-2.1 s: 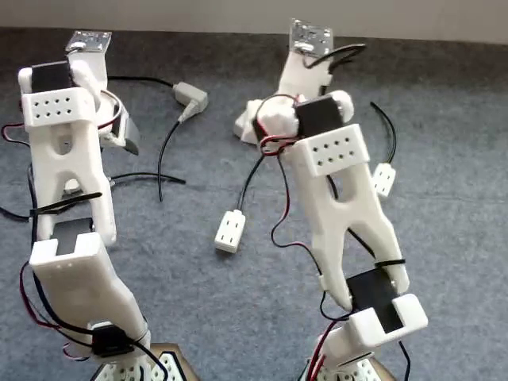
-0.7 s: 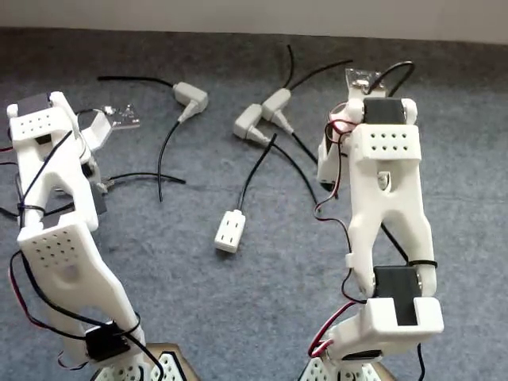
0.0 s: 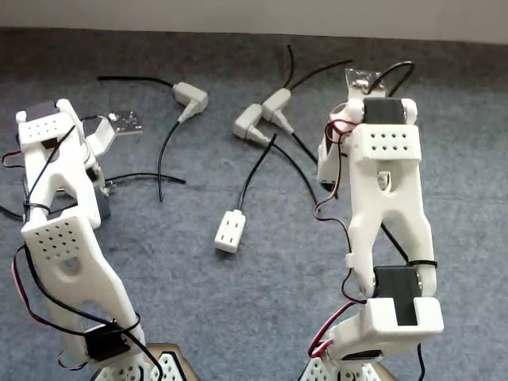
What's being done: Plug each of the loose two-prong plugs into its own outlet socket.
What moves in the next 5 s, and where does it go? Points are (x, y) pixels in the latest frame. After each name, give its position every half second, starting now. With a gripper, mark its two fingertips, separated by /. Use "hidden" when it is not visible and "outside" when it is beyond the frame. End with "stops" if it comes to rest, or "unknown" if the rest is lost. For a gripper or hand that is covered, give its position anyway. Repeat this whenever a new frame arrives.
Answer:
white two-prong plug with black cord: (92, 191) (94, 191) (93, 155) (126, 170) (210, 174) (247, 168) (228, 173) hidden hidden (240, 173) (239, 172)
left gripper: (95, 184)/(106, 217) (96, 184)/(102, 198) (95, 147)/(102, 160) (126, 162)/(135, 173) (208, 167)/(221, 175) (245, 163)/(261, 167) (225, 164)/(246, 167) (225, 165)/(246, 168) (224, 167)/(245, 170) (231, 167)/(248, 171) (235, 166)/(249, 171)
right gripper: (338, 187)/(356, 187) (338, 187)/(356, 187) (338, 187)/(356, 187) (338, 187)/(356, 187) (354, 186)/(371, 187) (362, 178)/(379, 179) (322, 137)/(339, 137) (239, 157)/(254, 152) (208, 182)/(222, 173) (233, 157)/(247, 150) (247, 127)/(260, 122)

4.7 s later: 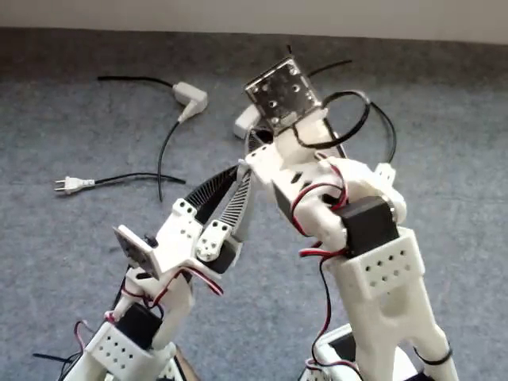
white two-prong plug with black cord: (240, 173) (238, 172) (240, 170) (244, 168) (236, 165) (219, 162) (203, 174) (194, 201) (199, 216) (212, 223) (223, 229)
left gripper: (237, 167)/(251, 171) (234, 165)/(248, 171) (235, 164)/(249, 170) (237, 164)/(251, 170) (229, 162)/(243, 167) (214, 157)/(228, 162) (197, 169)/(211, 170) (187, 198)/(199, 192) (191, 214)/(203, 206) (205, 222)/(216, 214) (216, 228)/(227, 220)
right gripper: (249, 133)/(263, 129) (245, 123)/(259, 117) (260, 111)/(273, 106) (278, 99)/(291, 94) (323, 139)/(337, 136) (386, 212)/(401, 215) (405, 259)/(420, 265) (391, 281)/(406, 287) (386, 290)/(400, 296) stops

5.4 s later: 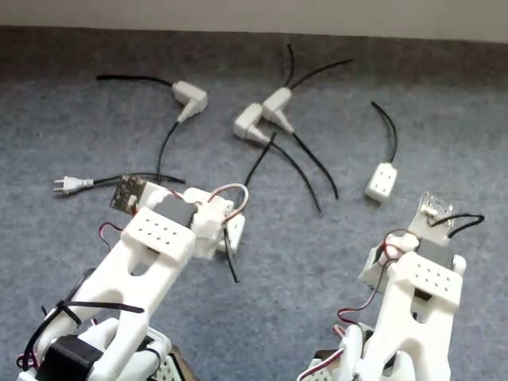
white two-prong plug with black cord: (223, 230) (229, 233) (229, 234) (227, 238) (223, 246) (202, 244) (169, 236) (163, 245) (160, 238) stops
white outlet socket with black cord: (233, 222) (233, 221) (233, 221) (232, 223) (231, 230) (217, 229) (194, 223) (190, 234) (189, 228) stops
left gripper: (216, 229)/(227, 221) (221, 230)/(234, 223) (221, 231)/(234, 224) (220, 235)/(233, 228) (216, 242)/(230, 237) (195, 239)/(210, 237) (164, 228)/(179, 231) (157, 234)/(175, 241) (146, 209)/(169, 225) (154, 200)/(164, 228) (167, 202)/(167, 236)

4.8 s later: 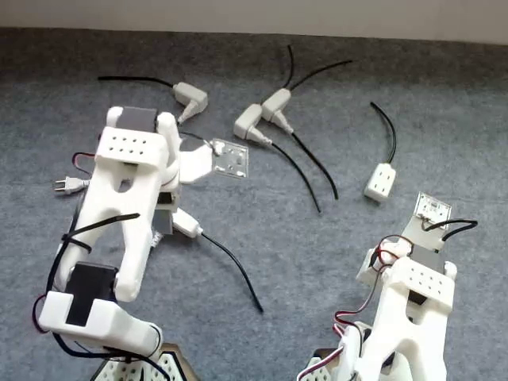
white two-prong plug with black cord: (159, 236) hidden hidden (190, 201) (244, 120) (262, 93) (247, 113) (246, 116) (249, 113) stops
white outlet socket with black cord: (188, 225) (188, 225) (188, 221) (206, 170) (243, 84) (253, 63) (231, 90) (227, 99) (231, 98) stops
joined white plug and socket: (251, 125) (251, 125) (251, 125) (251, 125) (251, 125) (251, 126) (251, 133) (251, 140) stops
left gripper: (162, 198)/(162, 233) (175, 206)/(174, 240) (179, 208)/(179, 236) (191, 165)/(197, 183) (228, 85)/(244, 98) (240, 65)/(257, 77) (220, 94)/(241, 104) (185, 83)/(212, 93) (157, 75)/(188, 84) (151, 94)/(184, 101) (155, 109)/(187, 115)
right gripper: (383, 288)/(398, 294) (383, 288)/(398, 294) (383, 288)/(398, 294) (383, 288)/(398, 294) (383, 288)/(398, 294) (383, 288)/(398, 294) (383, 288)/(398, 294) (401, 264)/(416, 270) (421, 219)/(437, 225) (401, 182)/(425, 188) (377, 170)/(404, 177)

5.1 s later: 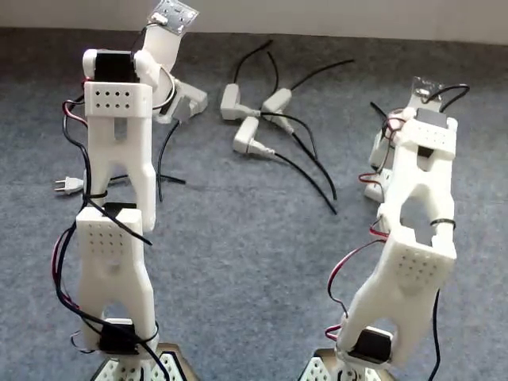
white outlet socket with black cord: (383, 174) (382, 171) (382, 171) (383, 169) (323, 182) (263, 196) (231, 213) (238, 224) stops
white two-prong plug with black cord: (83, 184) (83, 184) (83, 184) (83, 184) (83, 184) (83, 184) (83, 184) (83, 184) (83, 184) (83, 188) (85, 197)
left gripper: (156, 111)/(187, 117) (156, 111)/(187, 117) (156, 111)/(187, 117) (144, 113)/(176, 119) (106, 124)/(140, 130) (68, 135)/(104, 140) (46, 141)/(80, 151) (48, 141)/(73, 162) (56, 153)/(71, 179) (63, 170)/(76, 197) (61, 175)/(75, 202)
right gripper: (375, 171)/(401, 178) (371, 167)/(394, 174) (371, 168)/(393, 175) (373, 164)/(394, 173) (314, 177)/(334, 188) (255, 191)/(273, 202) (224, 204)/(242, 216) (225, 210)/(249, 216) (221, 202)/(250, 202) (229, 198)/(254, 198) (233, 198)/(257, 196)

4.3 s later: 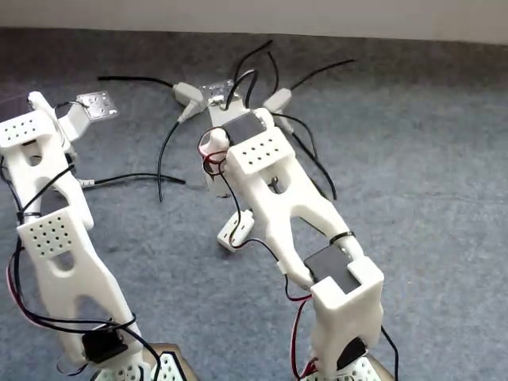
white two-prong plug with black cord: (83, 184) (84, 193) (86, 203) (87, 210) (88, 210) (87, 207) (86, 206) (86, 206) (87, 206) (85, 204) (81, 196)
left gripper: (63, 167)/(76, 194) (62, 173)/(75, 200) (60, 178)/(74, 205) (60, 185)/(74, 213) (65, 203)/(76, 232) (71, 205)/(80, 227) (74, 203)/(83, 222) (76, 202)/(85, 220) (79, 201)/(87, 219) (76, 199)/(85, 215) (71, 191)/(79, 207)
right gripper: (227, 198)/(252, 198) (232, 198)/(256, 197) (236, 198)/(259, 196) stops

